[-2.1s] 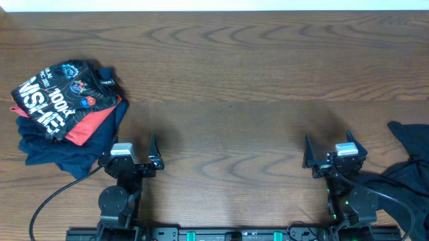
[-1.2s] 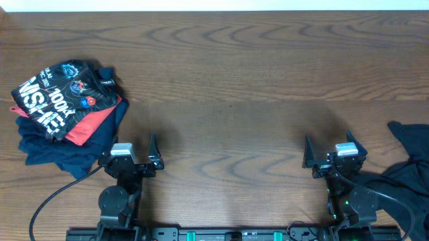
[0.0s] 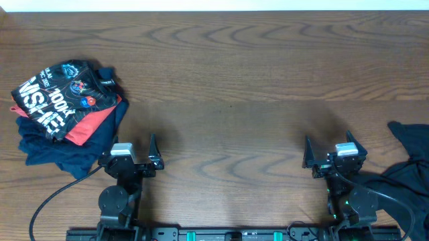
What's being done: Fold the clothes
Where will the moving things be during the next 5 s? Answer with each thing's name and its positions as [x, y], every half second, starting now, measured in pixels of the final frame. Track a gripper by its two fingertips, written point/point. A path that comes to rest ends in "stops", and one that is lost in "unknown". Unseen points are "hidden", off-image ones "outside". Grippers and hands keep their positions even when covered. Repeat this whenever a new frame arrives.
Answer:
black t-shirt: [400, 182] [400, 182] [400, 182] [400, 182] [397, 179] [372, 150] [329, 127] [331, 129] [332, 130] [333, 129] [340, 108]
robot's left gripper: [118, 137]/[153, 135] [119, 137]/[153, 135] [127, 142]/[160, 139] [131, 143]/[164, 139] [132, 143]/[165, 139] [132, 138]/[165, 134] [132, 138]/[165, 134] [132, 137]/[165, 133] [132, 135]/[165, 131] [132, 134]/[165, 131] [135, 127]/[168, 124]
robot's right gripper: [307, 137]/[344, 131] [307, 136]/[344, 132] [319, 141]/[355, 146] [330, 152]/[362, 170] [348, 174]/[354, 179] [294, 107]/[294, 107] [298, 106]/[315, 110] [376, 111]/[392, 124] [388, 94]/[406, 111] [390, 102]/[390, 102] [395, 40]/[395, 40]

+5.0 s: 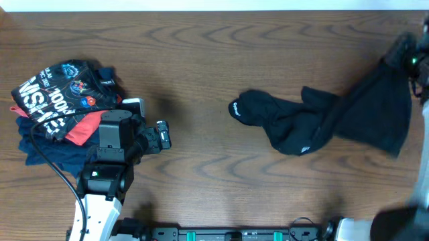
black t-shirt: [342, 110] [324, 86] [333, 84] [338, 87] [336, 87] [334, 88] [329, 87] [320, 86] [309, 87] [300, 84] [281, 99]
robot's left gripper: [135, 127]/[168, 124] [148, 127]/[179, 127] [172, 122]/[198, 124] [223, 120]/[247, 129] [240, 131]/[264, 137] [258, 111]/[281, 121] [273, 106]/[296, 120] [271, 100]/[296, 113] [279, 101]/[285, 104] [231, 83]/[232, 83] [196, 77]/[196, 77]
robot's right gripper: [396, 45]/[396, 45] [385, 18]/[385, 18] outside outside [395, 7]/[395, 7] [376, 13]/[376, 13] [361, 18]/[361, 18] [346, 20]/[346, 20] [336, 27]/[336, 27] [378, 32]/[378, 32] [377, 45]/[377, 45]

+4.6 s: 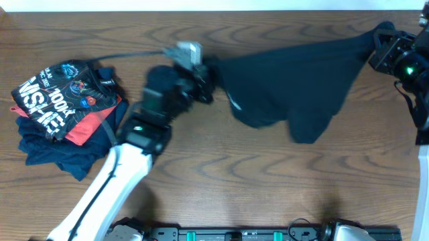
black t-shirt: [292, 84] [277, 104] [286, 123] [308, 132] [307, 133] [300, 128] [231, 92] [218, 85] [213, 92] [206, 101] [204, 104]
robot's left gripper: [213, 60]/[213, 60] [192, 95]/[193, 95] [175, 94]/[179, 95] [208, 91]/[217, 93] [239, 127]/[255, 132] [237, 114]/[238, 114] [167, 57]/[195, 51] [224, 105]/[252, 114] [242, 113]/[244, 114] [211, 129]/[212, 129] [202, 130]/[202, 130]
robot's right gripper: [378, 32]/[378, 32] [379, 61]/[379, 61] [395, 77]/[395, 77] [381, 70]/[381, 70] [385, 69]/[388, 70] [384, 71]/[387, 72] [384, 72]/[388, 74] [383, 76]/[387, 78] [383, 78]/[386, 79] [351, 84]/[356, 85] [269, 99]/[283, 99]

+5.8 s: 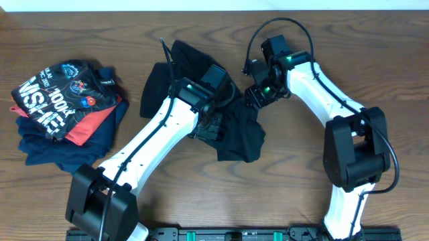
black t-shirt: [204, 104] [216, 104] [228, 104] [240, 104] [252, 103] [252, 103] [253, 105] [255, 108] [258, 112] [269, 118] [261, 59]
robot's left gripper: [201, 131]/[202, 131] [200, 125]/[200, 125] [200, 107]/[201, 107] [194, 149]/[220, 152] [199, 136]/[228, 139] [209, 137]/[232, 143] [221, 148]/[222, 149] [189, 114]/[189, 115] [150, 101]/[151, 102] [176, 72]/[177, 72] outside
robot's right gripper: [247, 105]/[259, 99] [274, 102]/[274, 102] [362, 58]/[362, 58] [364, 114]/[364, 114] [364, 114]/[364, 114] [362, 113]/[362, 113] [362, 113]/[362, 113] [357, 107]/[357, 107] [403, 75]/[403, 75] [382, 59]/[382, 59] outside

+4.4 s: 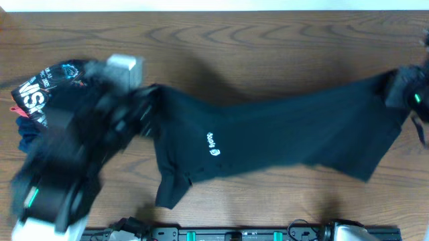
black t-shirt: [271, 133] [263, 75] [255, 16] [262, 82] [271, 104] [276, 105] [281, 105] [269, 109] [255, 114] [245, 117] [245, 117]
robot's left gripper: [162, 86]/[163, 86] [179, 19]/[179, 19] [141, 1]/[142, 1] [161, 126]/[161, 126] [170, 172]/[174, 172] [160, 117]/[178, 114] [193, 126]/[210, 122] [182, 142]/[183, 142] [145, 131]/[165, 125] [168, 131]/[188, 127] [168, 131]/[188, 127]
robot's right gripper: [397, 71]/[397, 71] [367, 16]/[367, 16] [416, 10]/[416, 10] [376, 106]/[376, 106] [386, 141]/[386, 141] [387, 139]/[391, 141] [380, 137]/[391, 141] [379, 135]/[388, 138] [335, 88]/[349, 92] [317, 72]/[335, 75] [320, 70]/[324, 70]

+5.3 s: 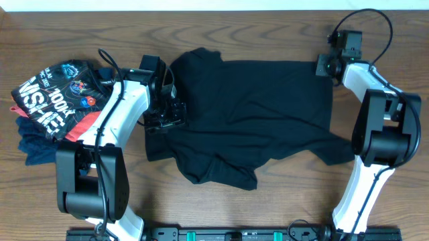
black t-shirt: [245, 116] [267, 100] [267, 100] [267, 100] [267, 100] [267, 101] [265, 102] [258, 104] stops
robot's left gripper: [169, 130]/[188, 126] [169, 128]/[188, 124] [175, 141]/[195, 136] [220, 155]/[240, 157] [224, 156]/[245, 156] [233, 158]/[247, 161] [228, 165]/[229, 165] [198, 156]/[198, 156] stops
robot's right gripper: [326, 64]/[326, 64] [357, 30]/[374, 35] [364, 97]/[384, 103] [372, 98]/[393, 107] [372, 98]/[393, 106] [371, 99]/[392, 107] [371, 103]/[392, 111] [347, 127]/[366, 135] [339, 138]/[357, 145] [340, 148]/[350, 151] [348, 150]/[348, 150]

